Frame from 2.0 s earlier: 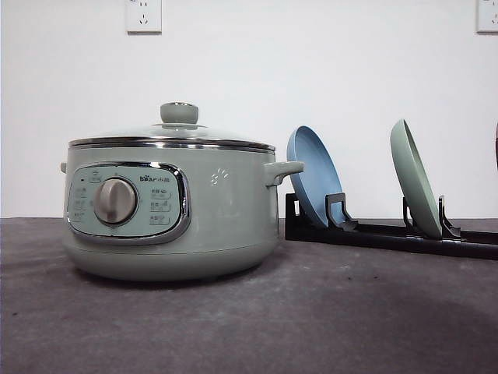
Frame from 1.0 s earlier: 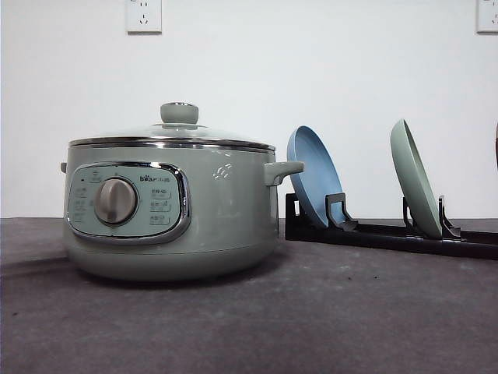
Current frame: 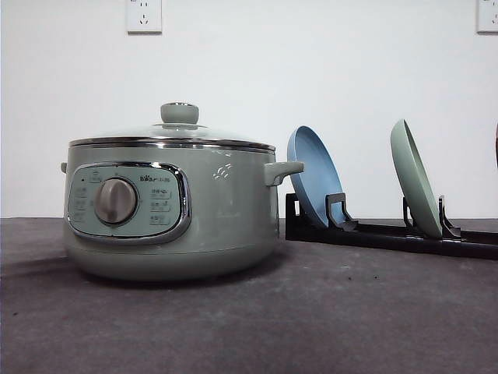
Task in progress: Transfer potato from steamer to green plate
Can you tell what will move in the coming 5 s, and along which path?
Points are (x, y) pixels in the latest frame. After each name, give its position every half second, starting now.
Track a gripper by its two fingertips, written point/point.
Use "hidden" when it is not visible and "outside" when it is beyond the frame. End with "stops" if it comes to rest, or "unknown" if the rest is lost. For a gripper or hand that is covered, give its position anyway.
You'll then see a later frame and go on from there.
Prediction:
green plate: (416, 178) (416, 178) (416, 178) (416, 178) (418, 160) (420, 120) (443, 57) (463, 38) (449, 106) (426, 249) (419, 312)
right gripper: outside (424, 3)/(476, 24) (368, 49)/(425, 85) (369, 109)/(413, 135) (382, 104)/(408, 114) (389, 66)/(406, 65) outside outside outside (387, 244)/(398, 231) (375, 333)/(386, 314)

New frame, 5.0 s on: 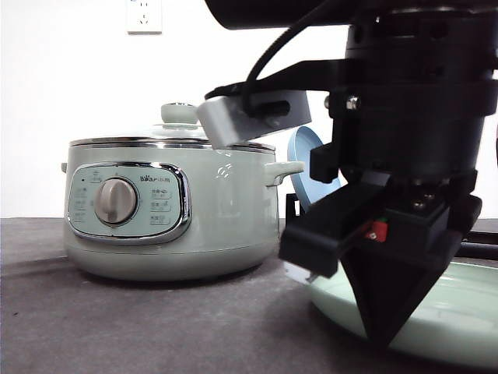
glass steamer lid: (173, 132) (173, 132) (173, 132) (173, 132) (173, 132) (173, 132) (173, 132) (173, 132) (173, 132) (171, 125) (168, 106)
left gripper: outside outside outside outside outside (127, 76)/(179, 57) (145, 107)/(196, 94) (159, 128)/(208, 123) (164, 125)/(204, 124) (167, 113)/(199, 114) (162, 89)/(196, 91)
right gripper: (380, 347)/(387, 326) (310, 145)/(363, 146) outside outside outside outside outside outside outside outside outside

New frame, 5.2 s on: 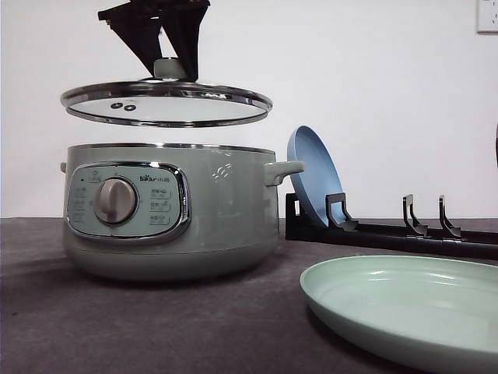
glass steamer lid: (167, 98) (105, 95) (33, 95) (13, 97) stops
left gripper: (160, 79)/(195, 81) (99, 78)/(132, 80) (26, 78)/(58, 81) (3, 79)/(35, 81) stops
right gripper: outside outside outside outside (202, 23)/(258, 83) (175, 104)/(224, 142) (148, 186)/(189, 202) outside outside outside outside

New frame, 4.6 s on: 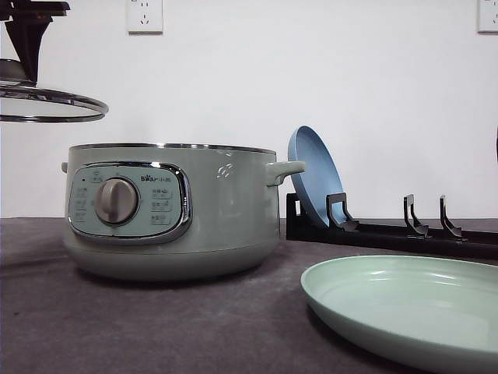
glass steamer lid: (12, 98) (12, 98) (12, 98) (12, 98) (12, 98) (12, 98) (14, 98) (23, 97) (44, 95) (113, 90) (149, 98)
orange-brown potato: hidden hidden (451, 248) (447, 264) (445, 282) (448, 292) stops
left gripper: (2, 79)/(34, 83) (2, 79)/(34, 83) (2, 79)/(34, 83) (2, 79)/(34, 83) (2, 79)/(34, 83) (2, 79)/(34, 83) (4, 80)/(36, 83) (10, 80)/(46, 83) (33, 78)/(69, 82) (105, 69)/(140, 70) (140, 78)/(175, 78)
right gripper: outside outside (414, 262)/(461, 254) (408, 278)/(456, 269) (402, 294)/(459, 285) (395, 237)/(473, 238) (376, 66)/(458, 100) outside outside outside outside

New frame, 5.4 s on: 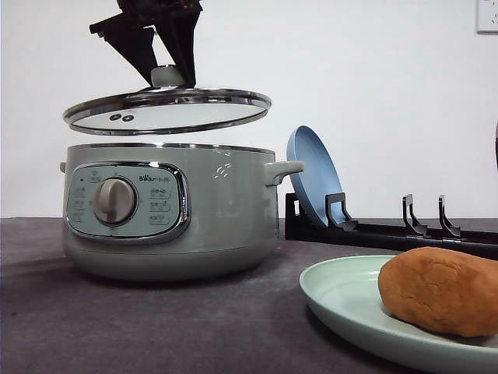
glass steamer lid: (167, 107) (169, 128) (170, 129) (173, 132) stops
left gripper: (156, 87)/(192, 87) (163, 117)/(197, 118) (164, 118)/(198, 119) (166, 122)/(201, 123) (162, 111)/(212, 107) outside outside outside outside outside outside

